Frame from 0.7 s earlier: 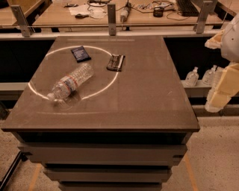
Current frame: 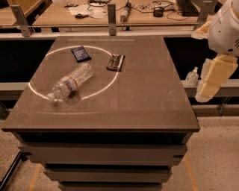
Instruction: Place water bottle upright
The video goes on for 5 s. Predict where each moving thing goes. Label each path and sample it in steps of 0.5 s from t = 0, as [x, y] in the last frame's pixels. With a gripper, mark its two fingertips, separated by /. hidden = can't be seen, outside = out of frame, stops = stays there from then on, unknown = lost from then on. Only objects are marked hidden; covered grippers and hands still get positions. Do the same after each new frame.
robot gripper with yellow fingers: [200, 100]/[193, 35] [176, 84]/[159, 19] [153, 78]/[125, 21] [134, 79]/[97, 32] [119, 82]/[79, 43] [107, 85]/[66, 51] [98, 89]/[59, 57] [91, 93]/[56, 64] [87, 98]/[57, 72] [81, 97]/[63, 81] [77, 93]/[65, 79]

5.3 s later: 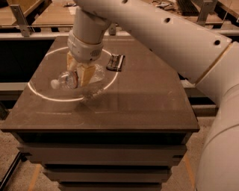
clear plastic water bottle: [79, 77] [85, 61] [95, 48] [102, 40] [98, 41] [95, 42] [97, 51] [102, 65] [108, 78] [112, 82] [115, 83]
robot gripper with yellow fingers: [81, 87]/[70, 72] [86, 70]/[77, 51] [95, 56]/[89, 35] [102, 49]/[99, 27] [96, 50]/[97, 29] [91, 51]/[94, 30] [92, 60]/[97, 40] [98, 73]/[103, 55] [103, 85]/[108, 69] [108, 95]/[112, 70] [111, 109]/[115, 63]

